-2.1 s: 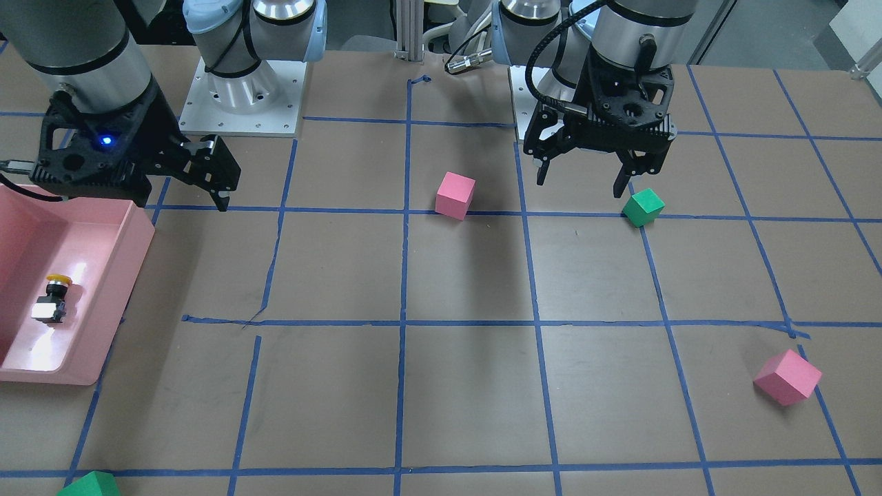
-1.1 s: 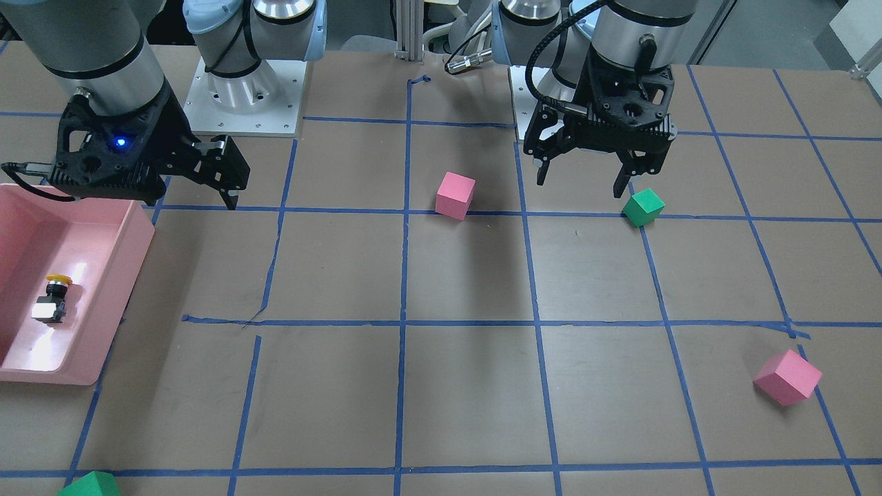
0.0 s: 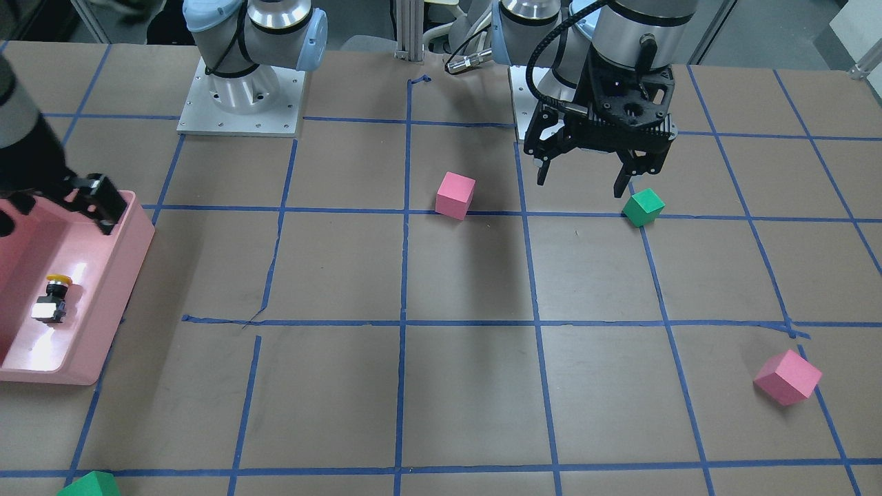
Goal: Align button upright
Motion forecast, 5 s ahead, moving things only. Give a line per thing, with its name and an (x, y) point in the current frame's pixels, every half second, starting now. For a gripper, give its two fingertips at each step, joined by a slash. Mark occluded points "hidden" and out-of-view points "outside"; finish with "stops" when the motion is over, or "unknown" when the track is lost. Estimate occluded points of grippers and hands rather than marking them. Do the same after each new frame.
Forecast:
yellow-capped push button: (51, 299) (51, 299) (51, 299) (51, 299) (51, 299) (50, 299) (39, 299) (28, 299) (57, 309) (117, 326) (216, 345)
robot's right gripper: (106, 228)/(32, 209) (30, 273)/outside (50, 301)/outside (60, 297)/(14, 275) (65, 294)/(22, 271) (68, 301)/(28, 279) (63, 297)/(39, 284) (45, 294)/(19, 281) (50, 294)/(17, 283) (158, 324)/(122, 316) (284, 353)/(252, 345)

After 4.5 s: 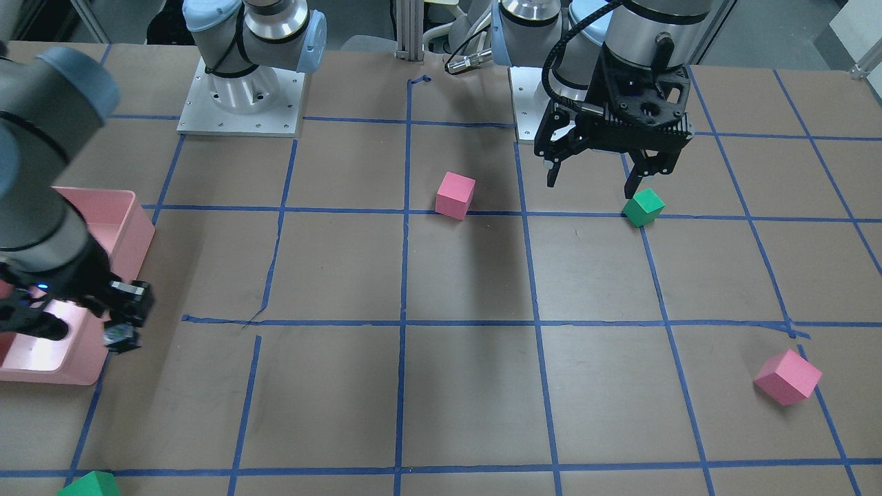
yellow-capped push button: (123, 328) (225, 346) (327, 365) (385, 373) (402, 373) (411, 371) (413, 366) stops
robot's left gripper: (626, 194)/(555, 185) (623, 189)/(554, 179) (614, 187)/(546, 179) (616, 185)/(547, 178) (623, 184)/(553, 177) (620, 188)/(551, 182) (626, 187)/(557, 183) (617, 189)/(550, 190) (568, 214)/(508, 218) (504, 252)/(451, 257) (468, 294)/(417, 300)
robot's right gripper: (170, 327)/(135, 320) (292, 354)/(260, 347) (368, 366)/(339, 357) (404, 368)/(376, 356) (422, 370)/(396, 357) (423, 359)/(398, 346) (430, 353)/(385, 330) (402, 338)/(353, 318) (331, 299)/(279, 277) (309, 273)/(254, 253) (309, 256)/(245, 252)

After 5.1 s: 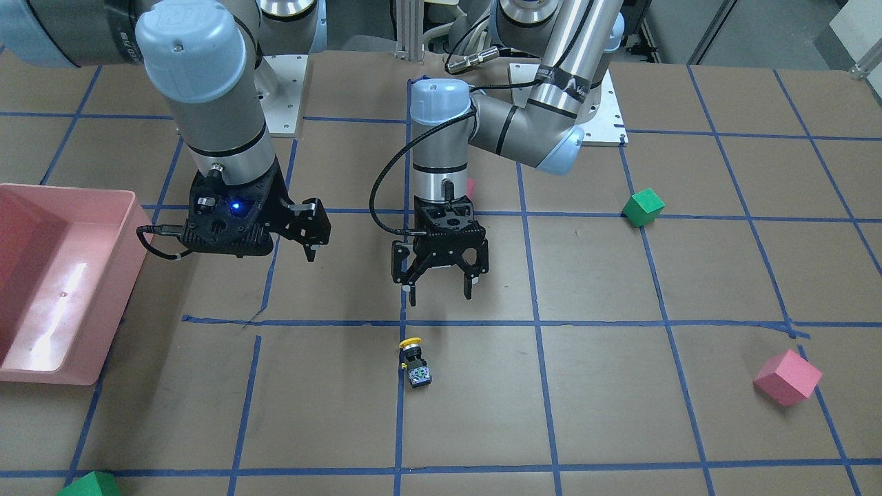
yellow-capped push button: (415, 361) (415, 361) (415, 361) (415, 361) (415, 361) (415, 361) (416, 361) (424, 355) (435, 346) (441, 337) (426, 326)
robot's left gripper: (464, 301)/(413, 307) (435, 328)/(384, 335) (431, 336)/(382, 343) (429, 341)/(384, 346) (428, 344)/(386, 349) (431, 346)/(394, 351) (425, 350)/(403, 353) (434, 353)/(410, 356) (450, 334)/(425, 336) (445, 305)/(422, 310) (421, 301)/(401, 311)
robot's right gripper: (307, 255)/(243, 251) (300, 238)/(235, 241) (276, 228)/(211, 232) (267, 223)/(201, 228) (266, 222)/(199, 226) (266, 221)/(199, 225) (262, 223)/(194, 226) (250, 222)/(182, 224) (218, 203)/(148, 201) (209, 194)/(140, 190) (210, 194)/(142, 189)

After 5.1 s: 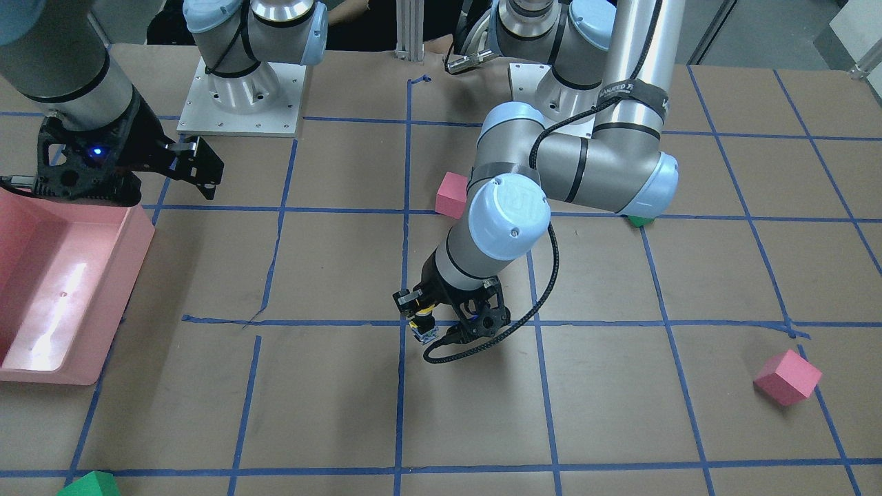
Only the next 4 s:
robot's left gripper: (418, 301)/(398, 312) (419, 307)/(403, 320) (416, 304)/(399, 319) (433, 297)/(398, 327) (483, 286)/(438, 309) (551, 234)/(491, 239) (582, 204)/(515, 198) (599, 207)/(530, 201) (619, 201)/(547, 198)
robot's right gripper: (210, 194)/(142, 190) (211, 196)/(143, 192) (211, 197)/(143, 193) (209, 198)/(142, 194) (206, 198)/(138, 193) (204, 195)/(135, 191) (200, 199)/(129, 195) (199, 223)/(127, 219) (201, 233)/(130, 229)

